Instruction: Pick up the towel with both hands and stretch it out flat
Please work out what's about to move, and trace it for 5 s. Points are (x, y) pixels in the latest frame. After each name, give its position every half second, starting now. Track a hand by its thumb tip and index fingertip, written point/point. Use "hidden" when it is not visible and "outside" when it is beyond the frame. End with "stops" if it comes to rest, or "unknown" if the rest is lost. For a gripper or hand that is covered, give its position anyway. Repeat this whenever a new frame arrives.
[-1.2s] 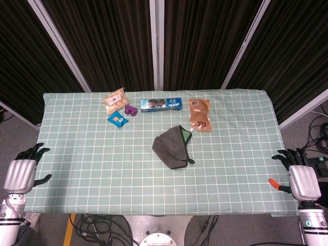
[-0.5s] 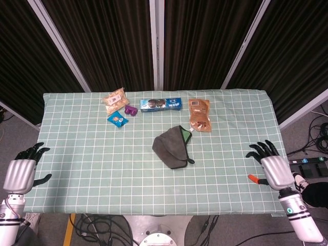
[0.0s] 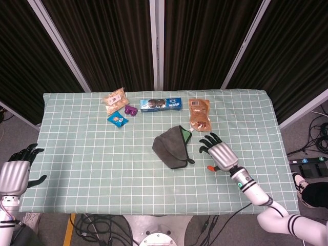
gray and green towel: (173, 147) (173, 147) (172, 147) (172, 147) (171, 146) (158, 140) (143, 133) (140, 132) (143, 132) (149, 132) (149, 131)
left robot hand: (46, 176)/(44, 150) (45, 177)/(42, 151) (45, 177)/(42, 151) (47, 175)/(44, 149) (72, 163)/(72, 137) (98, 153)/(99, 128) (120, 147)/(121, 124) (125, 148)/(124, 130) (126, 144)/(123, 134) (121, 141)/(118, 138) (112, 137)/(110, 135)
right robot hand: (208, 167)/(200, 152) (191, 162)/(183, 148) (180, 160)/(171, 150) (177, 159)/(170, 152) (165, 147)/(160, 141) (151, 132)/(147, 128) (139, 121)/(135, 118) (136, 121)/(133, 117) (139, 119)/(136, 116) (153, 121)/(150, 117) (168, 123)/(165, 117)

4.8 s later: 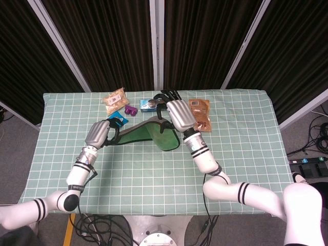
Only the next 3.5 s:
gray and green towel: (153, 133) (143, 127) (136, 118) (147, 140) (149, 148) (149, 159) stops
left robot hand: (117, 141)/(115, 139) (105, 131)/(103, 129) (99, 125)/(96, 124) (112, 155)/(110, 153) (118, 167)/(114, 165) (122, 176)/(130, 155) (101, 158)/(103, 135) (56, 160)/(52, 137)
right robot hand: (164, 124)/(160, 118) (171, 122)/(170, 116) (173, 119)/(172, 115) (180, 145)/(177, 141) (183, 162)/(177, 153) (183, 182)/(176, 158) (206, 158)/(201, 137) (249, 157)/(250, 135)

